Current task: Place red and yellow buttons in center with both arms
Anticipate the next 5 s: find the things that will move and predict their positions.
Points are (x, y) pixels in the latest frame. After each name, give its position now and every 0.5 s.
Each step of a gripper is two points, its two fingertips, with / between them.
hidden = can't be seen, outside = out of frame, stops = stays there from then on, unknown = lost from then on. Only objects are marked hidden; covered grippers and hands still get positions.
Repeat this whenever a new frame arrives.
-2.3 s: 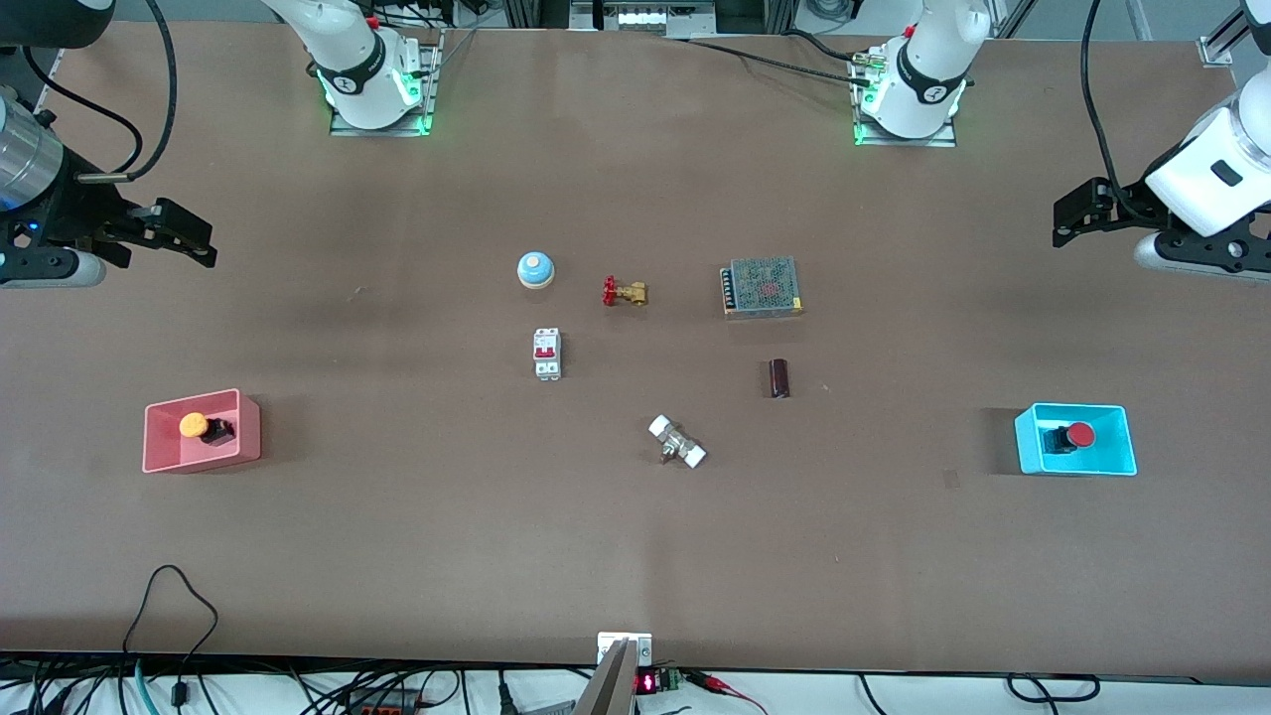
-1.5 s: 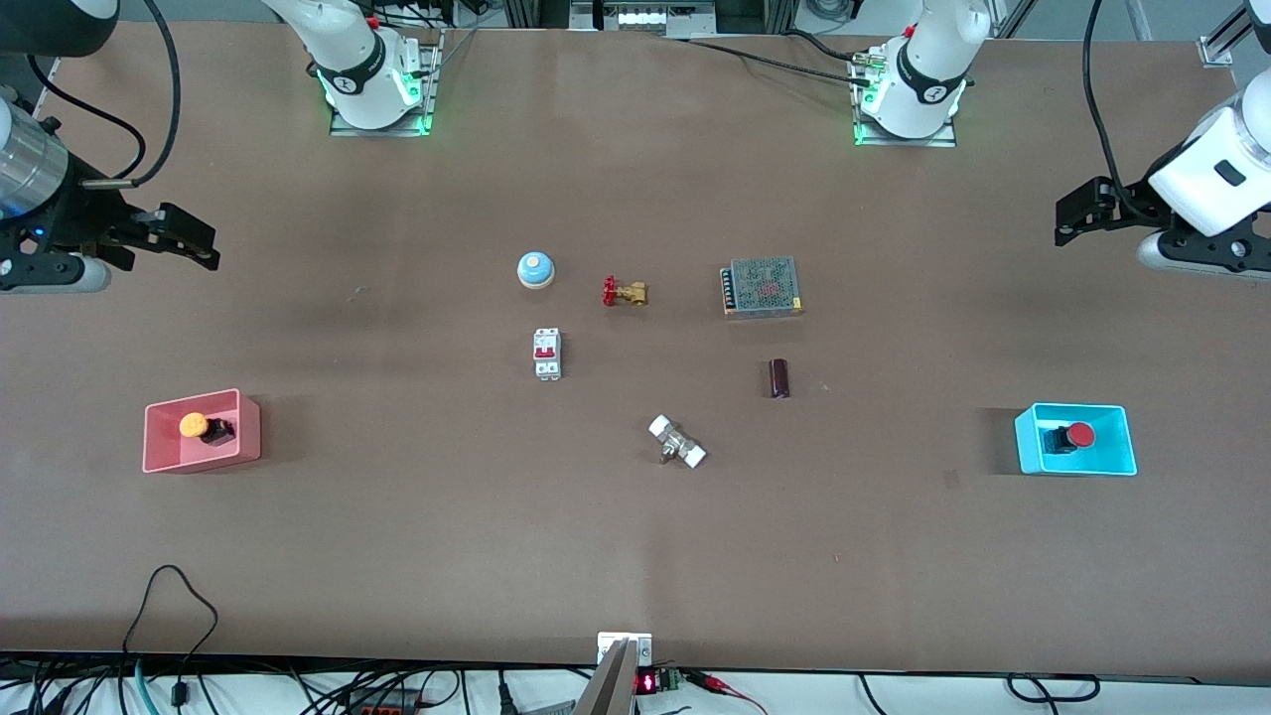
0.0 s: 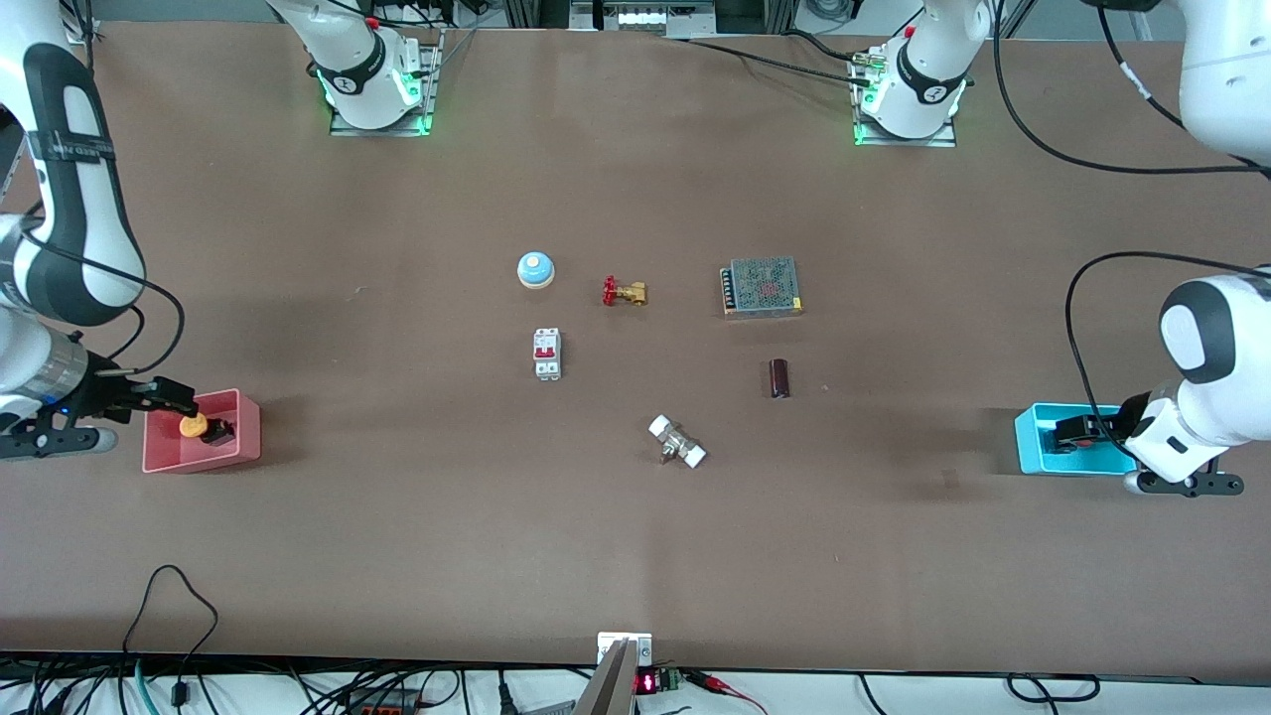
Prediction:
yellow push button: (207, 427) (207, 427) (207, 427) (207, 427) (207, 427) (207, 427) (197, 408) (184, 383) (192, 360) (334, 350) (418, 348)
red push button: (1074, 437) (1074, 437) (1074, 437) (1074, 437) (1090, 426) (1037, 408) (994, 403) (962, 403) (934, 403) stops
robot's left gripper: (1058, 437)/(1117, 437) (1054, 443)/(1109, 445) (1045, 441)/(1092, 443) (1055, 442)/(1075, 443) (1079, 432)/(1100, 433) (1034, 410)/(1056, 410) (950, 407)/(971, 407) (928, 405)/(948, 404) (919, 403)/(961, 402) (943, 401)/(1000, 399) (1003, 368)/(1071, 365)
robot's right gripper: (130, 417)/(192, 411) (147, 437)/(207, 428) (162, 438)/(219, 429) (164, 443)/(221, 431) (169, 443)/(224, 432) (183, 441)/(221, 433) (195, 440)/(214, 435) (185, 439)/(204, 434) (165, 369)/(187, 365) (354, 359)/(375, 359) (397, 362)/(416, 362)

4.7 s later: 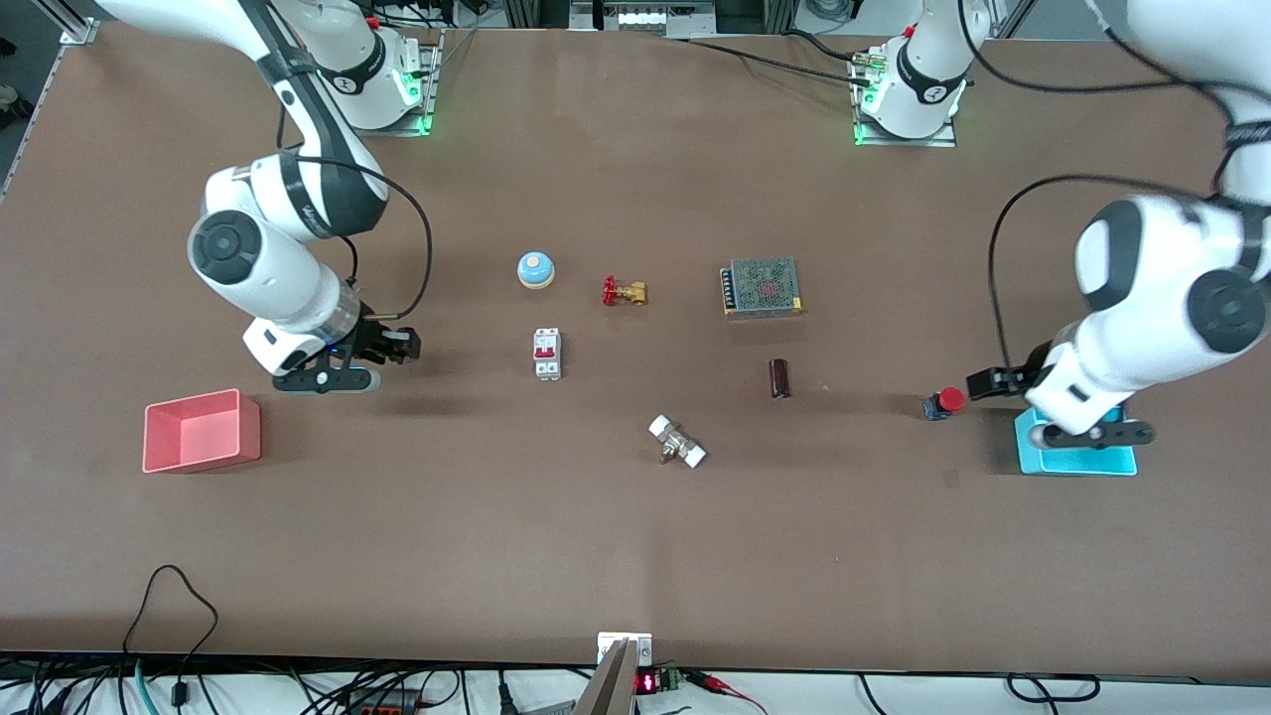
yellow push button: (401, 346) (428, 352) (439, 362) stops
robot's left gripper: (973, 393)/(1034, 390) (1032, 376)/(1104, 373) (1074, 340)/(1154, 337) (1066, 239)/(1148, 239) stops
robot's right gripper: (382, 360)/(402, 360) (407, 369)/(426, 369) (421, 379)/(440, 378) (425, 381)/(443, 379) (425, 381)/(443, 379) (409, 387)/(452, 383) (343, 383)/(405, 384) (197, 303)/(271, 306) (163, 283)/(234, 290) stops

